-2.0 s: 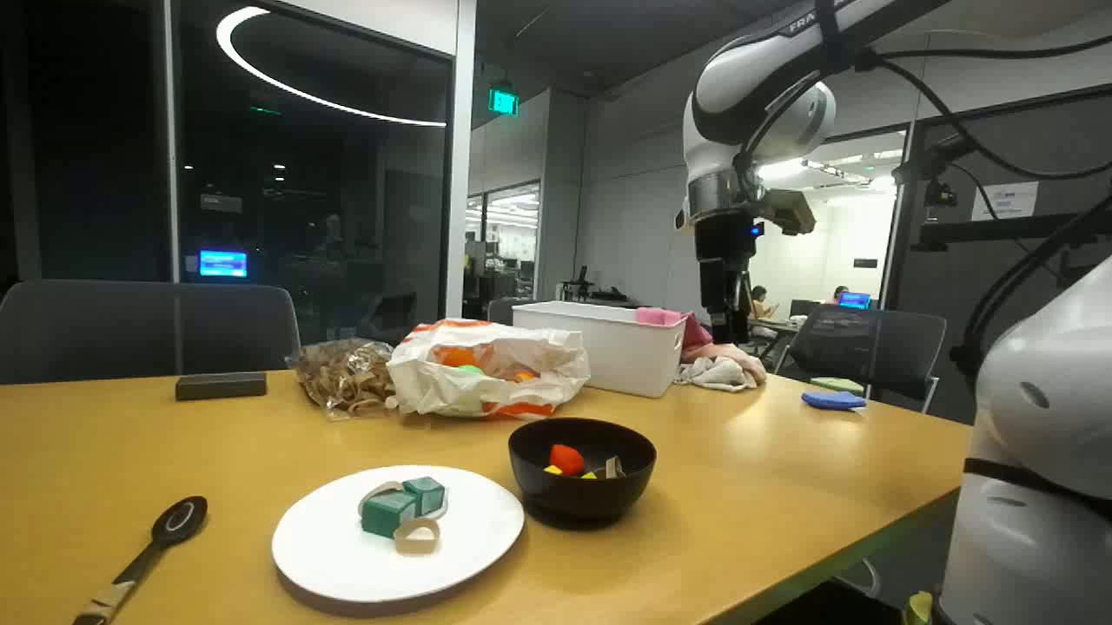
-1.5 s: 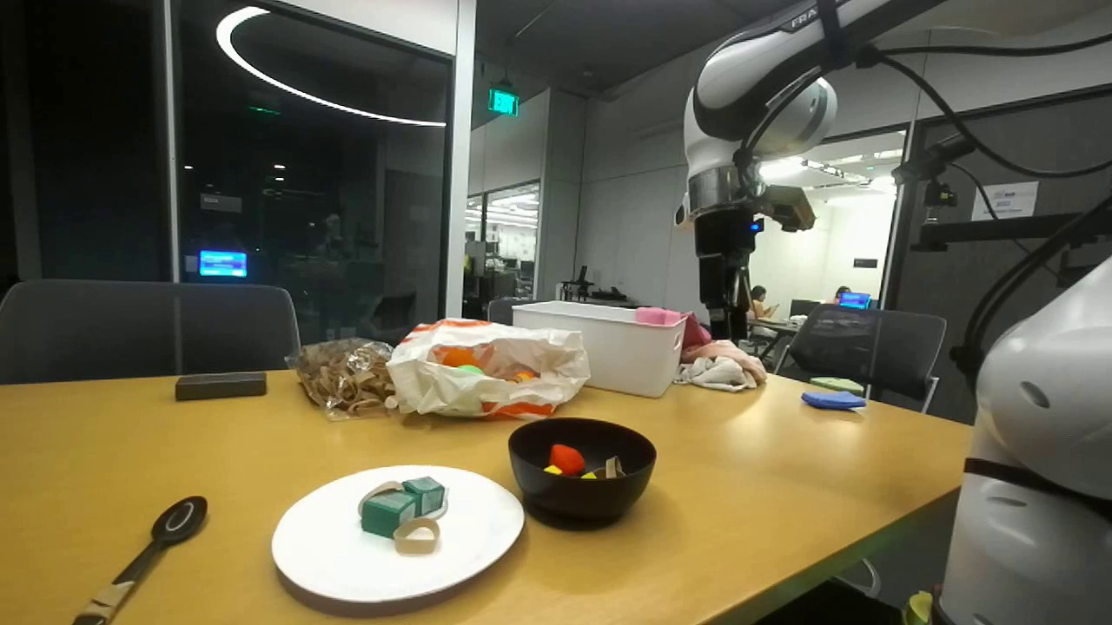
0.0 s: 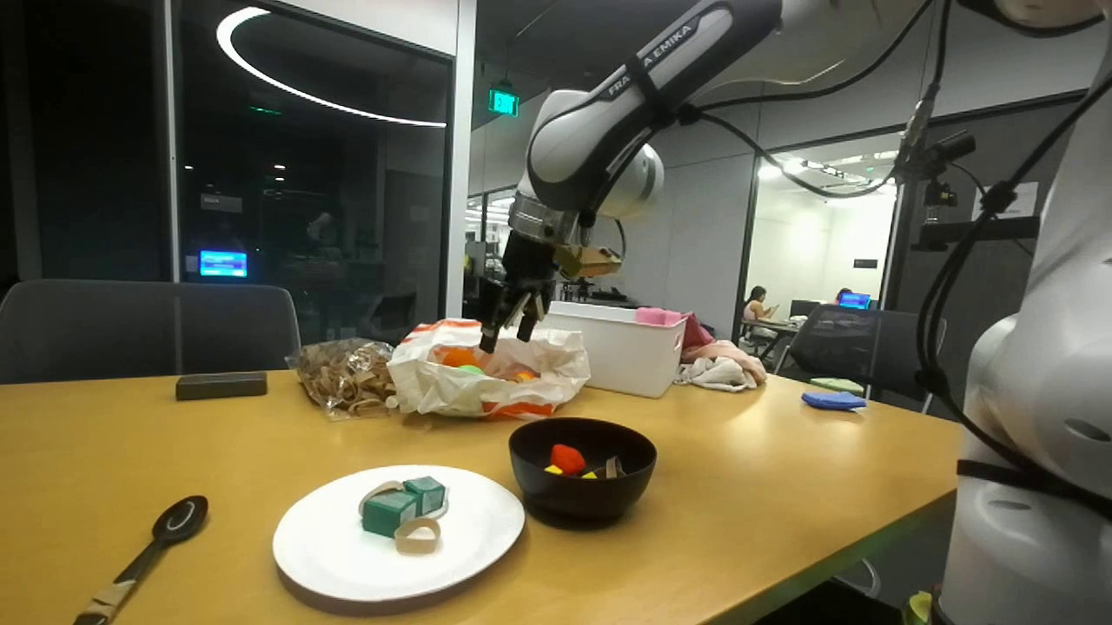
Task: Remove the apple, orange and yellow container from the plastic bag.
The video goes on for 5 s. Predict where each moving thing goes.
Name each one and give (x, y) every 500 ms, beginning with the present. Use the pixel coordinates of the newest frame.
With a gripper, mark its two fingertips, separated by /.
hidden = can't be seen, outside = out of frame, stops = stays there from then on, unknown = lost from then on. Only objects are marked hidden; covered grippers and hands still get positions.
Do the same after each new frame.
green apple: (467, 379) (467, 379) (468, 379) (472, 379) (465, 366) (462, 342) (433, 375) (394, 416) (353, 410) (373, 415) (380, 416)
gripper: (522, 340)/(490, 351) (492, 334)/(454, 343) (498, 363)/(461, 374) (487, 376)/(456, 385) (473, 355)/(443, 366) (474, 328)/(448, 344) (434, 362)/(415, 376) (395, 402)/(387, 421) (350, 391)/(340, 416) (376, 399)/(366, 424) (381, 394)/(368, 422)

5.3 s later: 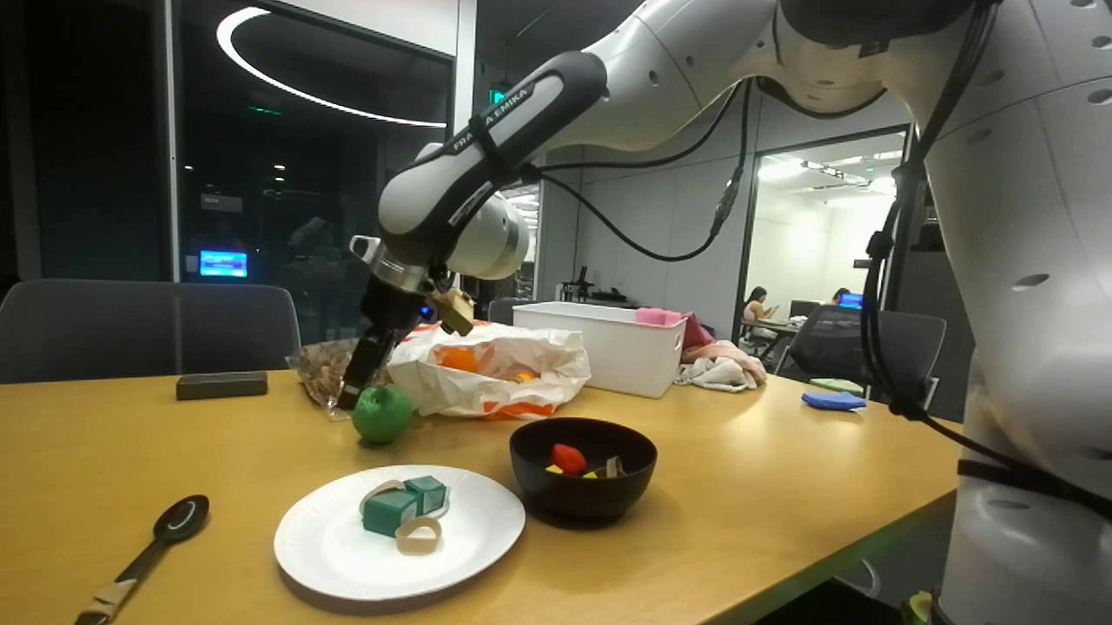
gripper: (362, 380)/(347, 407) (388, 278)/(364, 296) (491, 320)/(464, 335) (506, 354)/(468, 365) (494, 355)/(454, 363) (479, 360)/(438, 367) (478, 346)/(438, 349) (488, 363)/(448, 369) (473, 356)/(433, 361) (466, 347)/(426, 352) (473, 348)/(434, 357)

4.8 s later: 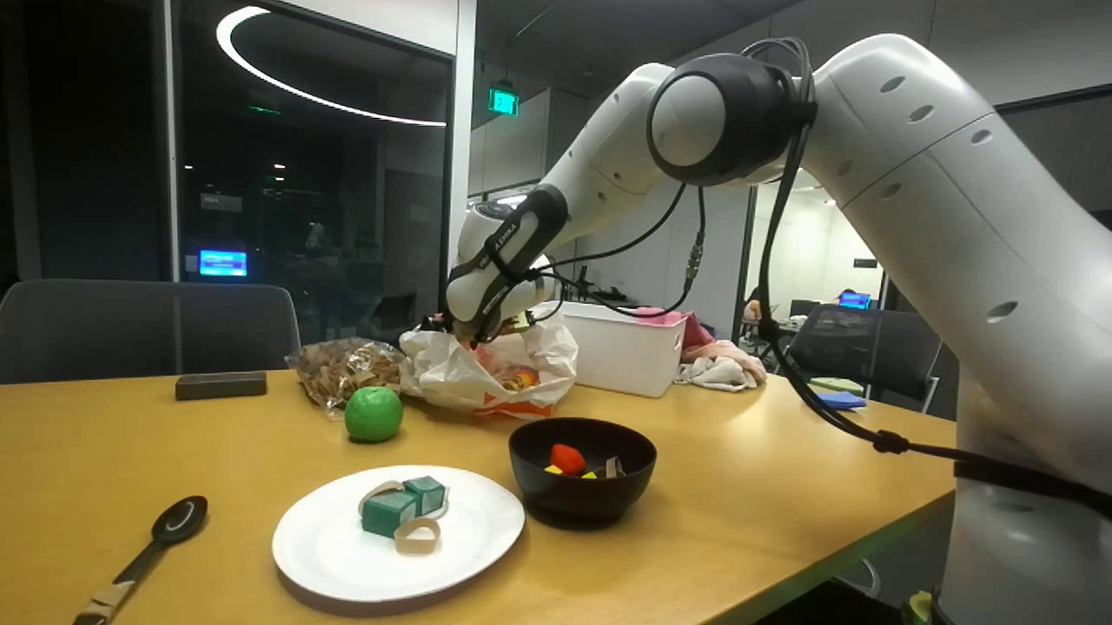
gripper: (470, 346)/(432, 353) (471, 357)/(435, 365) (460, 361)/(446, 364) (454, 356)/(446, 358) (467, 352)/(436, 362) (472, 350)/(435, 364) (476, 357)/(440, 369) (468, 360)/(433, 374) (464, 358)/(429, 372) (470, 358)/(436, 372) (469, 362)/(440, 375)

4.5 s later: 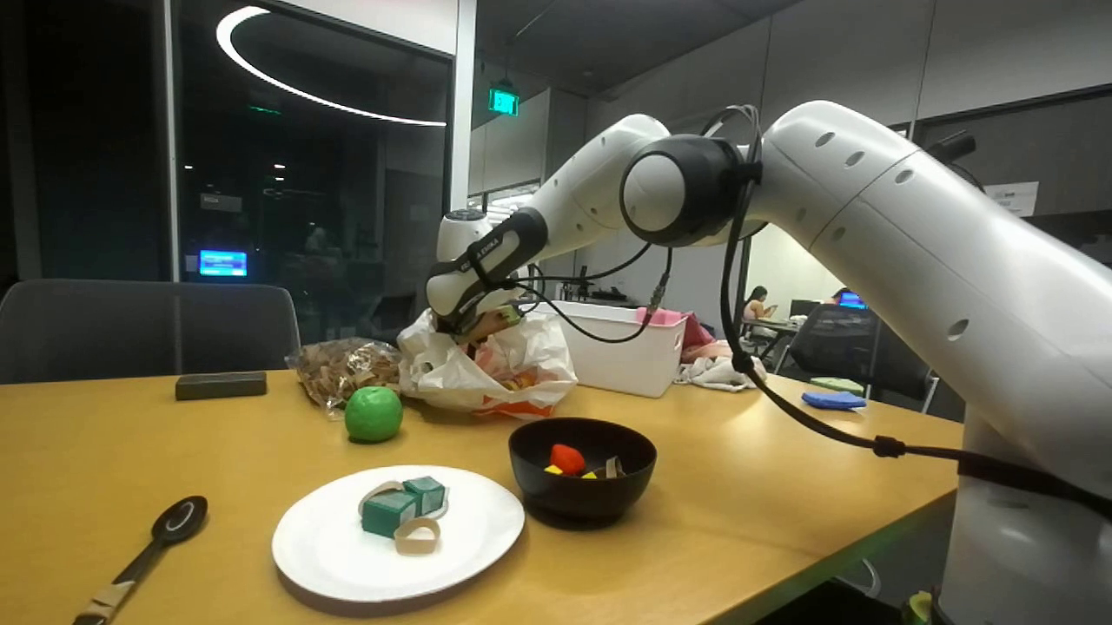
orange: hidden hidden hidden (478, 343) (500, 323) (469, 294) (436, 357) (413, 405) (438, 400) (459, 413) (466, 422)
gripper: (470, 358)/(436, 372) (469, 362)/(440, 375) (467, 357)/(439, 369) (494, 332)/(464, 346) (519, 313)/(489, 326) (489, 290)/(460, 289) (444, 365)/(425, 369) (419, 395)/(415, 410) (444, 387)/(444, 403) (465, 399)/(465, 414) (467, 403)/(464, 420)

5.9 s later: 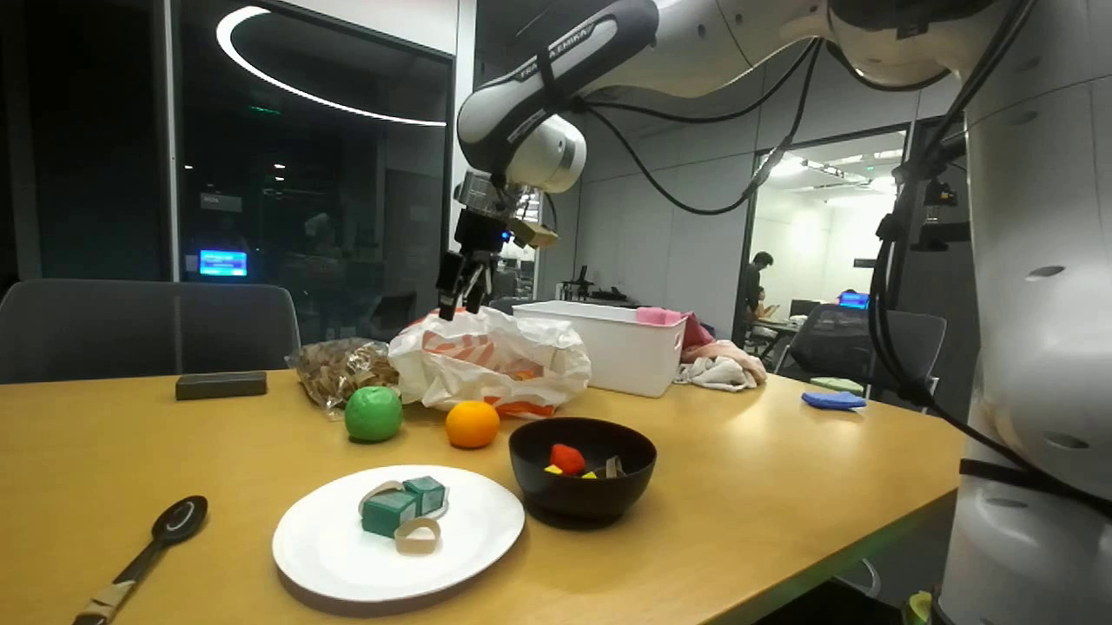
gripper: (472, 313)/(448, 320) (479, 339)/(441, 344) (510, 329)/(469, 333) (521, 353)/(478, 359) (531, 359)/(489, 367) (536, 363)/(494, 371) (539, 372)/(497, 381) (538, 376)/(498, 385) (538, 384)/(501, 391) (531, 384)/(501, 391) (521, 368)/(487, 369)

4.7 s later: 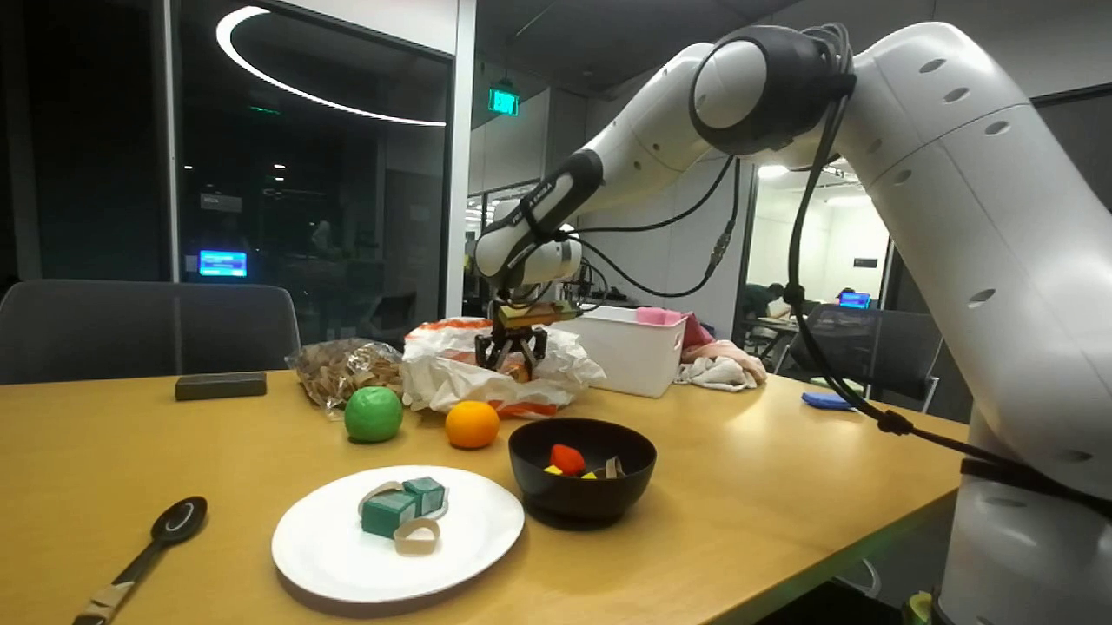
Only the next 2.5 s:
small yellow container: (514, 370) (520, 359) (525, 347) (563, 370) (589, 406) (573, 404)
gripper: (527, 378)/(496, 385) (522, 362)/(488, 360) (540, 356)/(506, 352) (581, 376)/(548, 378) (608, 407)/(574, 418) (597, 383)/(557, 393)

